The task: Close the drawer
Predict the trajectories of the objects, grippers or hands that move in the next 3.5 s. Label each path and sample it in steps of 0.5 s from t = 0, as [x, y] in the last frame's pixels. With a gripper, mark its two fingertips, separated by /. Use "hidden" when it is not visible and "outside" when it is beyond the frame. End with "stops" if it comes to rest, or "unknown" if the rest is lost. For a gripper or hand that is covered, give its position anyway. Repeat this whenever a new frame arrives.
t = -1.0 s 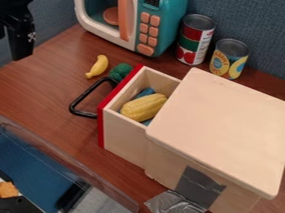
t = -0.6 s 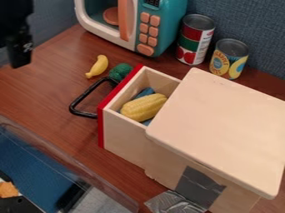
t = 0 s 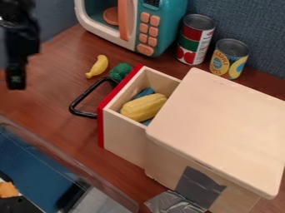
wooden drawer with red front and black handle: [138, 114] [138, 114] [142, 116] [150, 120] [169, 129] [184, 136] [187, 138] [187, 138]
black robot gripper: [16, 88]/[27, 60] [45, 102]/[65, 77] [62, 107]/[84, 84] [77, 113]/[99, 89] [97, 121]/[119, 97] [112, 128]/[134, 103] [95, 120]/[119, 94] [35, 107]/[51, 76]

